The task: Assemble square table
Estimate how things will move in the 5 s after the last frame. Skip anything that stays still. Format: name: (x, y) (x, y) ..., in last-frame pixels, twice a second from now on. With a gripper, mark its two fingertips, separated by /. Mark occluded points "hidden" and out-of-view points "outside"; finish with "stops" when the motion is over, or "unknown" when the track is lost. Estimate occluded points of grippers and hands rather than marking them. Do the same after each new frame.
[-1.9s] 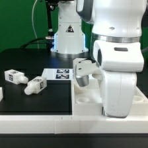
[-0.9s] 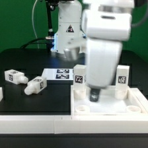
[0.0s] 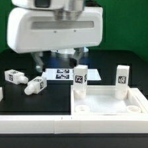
white table leg: (36, 85) (36, 85) (36, 85) (36, 85) (36, 85) (36, 85) (37, 85) (52, 73) (50, 74) (46, 75) (48, 76)
gripper: (43, 71)/(69, 67) (44, 70)/(74, 69) (34, 67)/(59, 69) (27, 73)/(51, 74) (27, 77)/(50, 77) (23, 85)/(44, 87) (30, 86)/(39, 87) (47, 74)/(57, 73) (45, 76)/(54, 74) (44, 76)/(50, 73) (53, 75)/(53, 72)

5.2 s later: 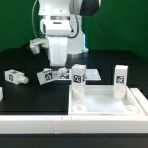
white table leg: (51, 76) (49, 77) (47, 78) (51, 81) (52, 82) stops
gripper: (54, 75)/(52, 73) (53, 75)/(47, 73) (50, 74)/(41, 73) (58, 81)/(50, 79) (61, 79)/(45, 74) (57, 67)/(48, 60) (43, 64)/(45, 58) (40, 62)/(50, 56) (38, 66)/(58, 63) (37, 67)/(59, 65) (40, 68)/(59, 68)

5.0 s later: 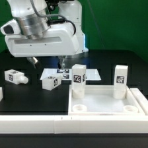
white table leg: (52, 82) (52, 82) (52, 82) (52, 82) (53, 82) (53, 82) (54, 80) (48, 64) (54, 63) (61, 62) (96, 58)
gripper: (40, 68)/(59, 68) (42, 72)/(59, 74) (45, 72)/(62, 72) (40, 75)/(56, 76) (44, 79)/(60, 80) (49, 80)/(59, 80) (50, 77)/(58, 77) (44, 61)/(53, 60) (47, 66)/(57, 64) (60, 62)/(72, 60) (81, 58)/(94, 56)

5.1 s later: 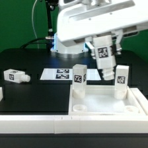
white table leg: (105, 57) (114, 63) (124, 69) (129, 74) (136, 78) (141, 80) (137, 84) (134, 90) (132, 92) stops
white table leg: (121, 81) (121, 81) (121, 81) (121, 81) (121, 81) (121, 81) (121, 81) (121, 81) (119, 80) stops
gripper: (94, 57)/(107, 55) (100, 64)/(113, 62) (117, 69)/(131, 67) (124, 75)/(136, 74) (123, 76)/(136, 75) (133, 80)/(146, 78) (131, 84)/(143, 83) (125, 88)/(138, 87) (125, 92)/(138, 91) (120, 93)/(143, 91) (124, 89)/outside

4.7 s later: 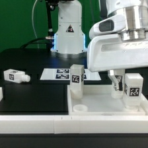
white square tabletop: (103, 101) (103, 101) (103, 101) (105, 100) (107, 101) stops
white table leg: (133, 92) (133, 92) (132, 92) (134, 92) (136, 92) (131, 93) (132, 94) (134, 94) (135, 94) (134, 94) (138, 94)
white table leg: (77, 80) (77, 80) (77, 80) (80, 80) (81, 81) stops
white table leg: (118, 80) (118, 80) (118, 80) (121, 80) (123, 81) stops
gripper: (122, 91)/outside (120, 90)/outside (123, 89)/(140, 87) (127, 88)/(140, 89) (136, 88)/(144, 91) (124, 87)/outside (120, 88)/outside (121, 88)/outside (127, 87)/(142, 87) (124, 85)/(136, 88) (136, 83)/(142, 86)

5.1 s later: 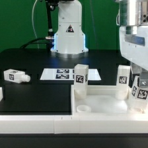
white table leg: (139, 94) (139, 95) (139, 95) (139, 94) (136, 94) (139, 95) (136, 96) (136, 96) (137, 96) stops
gripper: (138, 83)/(142, 86) (134, 80)/outside (129, 81)/outside (127, 84)/outside (133, 84)/(143, 88) (143, 87)/(145, 91) (135, 84)/outside (127, 86)/outside (129, 88)/outside (131, 87)/(139, 91) (134, 87)/(138, 91)

